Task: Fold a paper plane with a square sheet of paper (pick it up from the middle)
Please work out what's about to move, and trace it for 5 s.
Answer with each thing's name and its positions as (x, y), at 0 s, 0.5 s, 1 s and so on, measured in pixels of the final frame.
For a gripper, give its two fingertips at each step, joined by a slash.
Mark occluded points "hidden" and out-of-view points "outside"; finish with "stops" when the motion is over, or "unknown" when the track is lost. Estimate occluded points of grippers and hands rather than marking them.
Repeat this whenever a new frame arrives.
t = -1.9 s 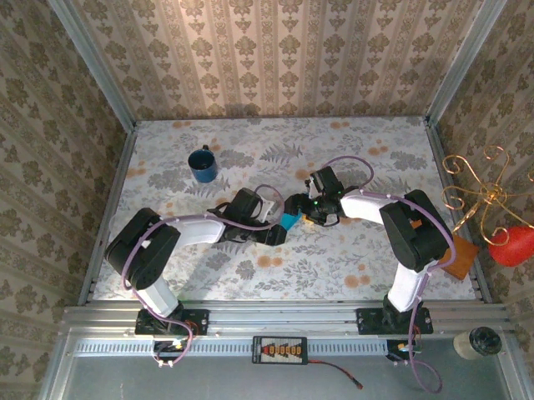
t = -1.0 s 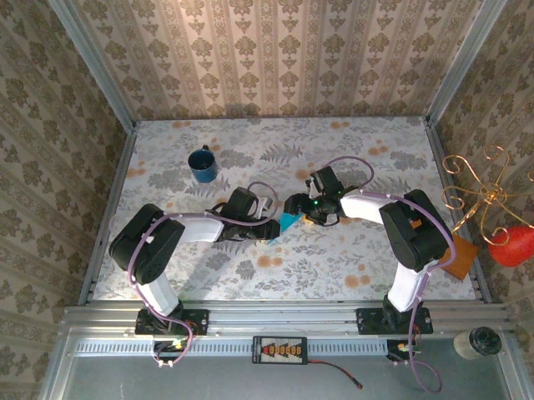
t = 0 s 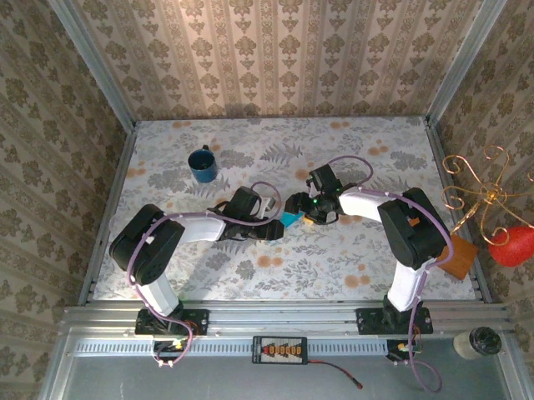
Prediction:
robot's left gripper: (273, 232)/(283, 232) (273, 232)/(278, 233) (273, 232)/(277, 232) (273, 232)/(277, 232) (273, 232)/(277, 232) (271, 233)/(279, 233) (268, 238)/(273, 238) (269, 239)/(272, 239) (269, 239)/(272, 239) (269, 228)/(277, 228) (272, 235)/(276, 235)

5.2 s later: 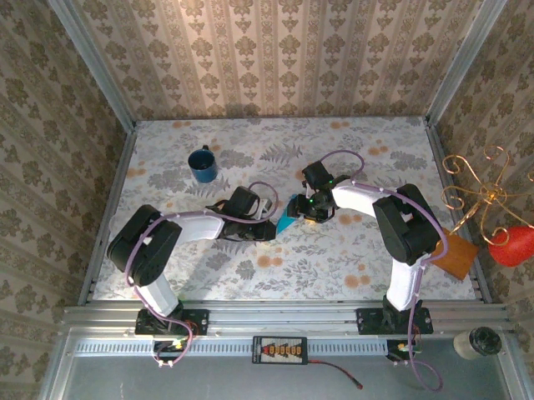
robot's right gripper: (294, 216)/(309, 219) (294, 216)/(308, 219) (294, 217)/(309, 220) (294, 217)/(309, 220) (294, 217)/(309, 220) (294, 217)/(309, 220) (293, 214)/(308, 218) (304, 219)/(317, 223) (289, 212)/(292, 214) (285, 212)/(287, 213) (286, 211)/(288, 212)

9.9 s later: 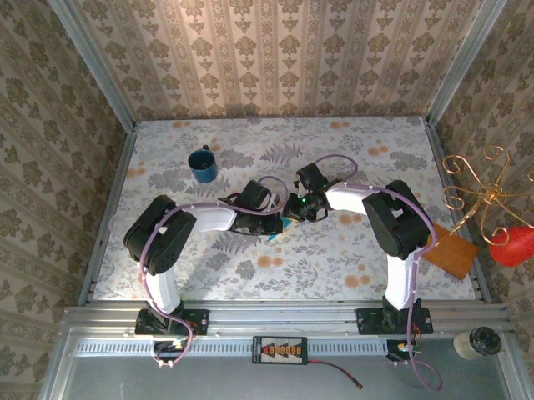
robot's left gripper: (281, 230)/(282, 230) (278, 237)/(278, 237) (276, 239)/(277, 239) (274, 242)/(274, 242) (275, 228)/(276, 228) (273, 233)/(274, 233) (273, 231)/(273, 231) (273, 231)/(273, 231) (275, 226)/(277, 226) (280, 221)/(280, 221) (281, 222)/(281, 222)

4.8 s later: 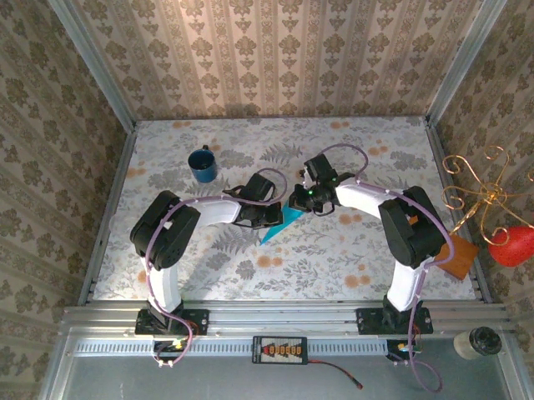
robot's left gripper: (280, 222)/(280, 222) (280, 222)/(280, 222) (280, 222)/(280, 222) (281, 222)/(281, 222) (281, 222)/(281, 222) (281, 222)/(281, 222) (289, 218)/(289, 218) (290, 221)/(290, 221) (287, 225)/(287, 225) (267, 244)/(272, 244) (233, 231)/(247, 227)
robot's right gripper: (291, 205)/(292, 206) (293, 214)/(294, 214) (299, 210)/(300, 211) (308, 203)/(308, 203) (308, 195)/(309, 196) (296, 212)/(296, 213) (295, 212)/(295, 212) (294, 212)/(294, 212) (294, 211)/(294, 211) (293, 212)/(293, 212) (288, 204)/(297, 206)

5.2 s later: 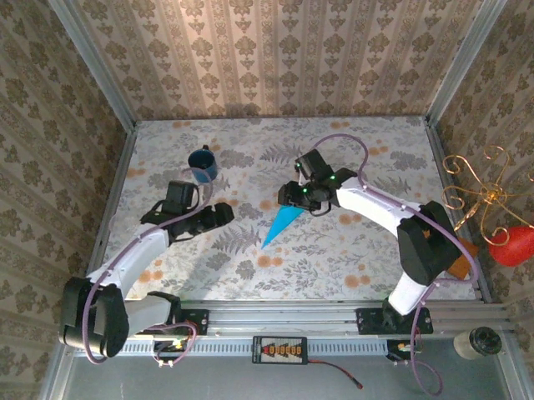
blue folded paper: (283, 219) (283, 219) (283, 219) (283, 219) (283, 219) (277, 217) (255, 205) (259, 212) (264, 219) (265, 222) (269, 215)
robot's left gripper: (213, 222)/(231, 215) (190, 220)/(213, 210) (186, 219)/(210, 208) (186, 219)/(210, 209) (187, 219)/(211, 209) (189, 219)/(213, 209) (185, 217)/(207, 204) (207, 224)/(229, 212) (237, 229)/(252, 222) (250, 223)/(257, 220) (255, 215)/(255, 215)
robot's right gripper: (282, 200)/(296, 203) (280, 212)/(299, 217) (277, 211)/(294, 218) (284, 214)/(297, 220) (289, 218)/(296, 222) (291, 214)/(292, 214) (263, 203)/(264, 203) (274, 219)/(274, 220) (276, 219)/(277, 220) (277, 220)/(277, 220) (284, 212)/(284, 212)

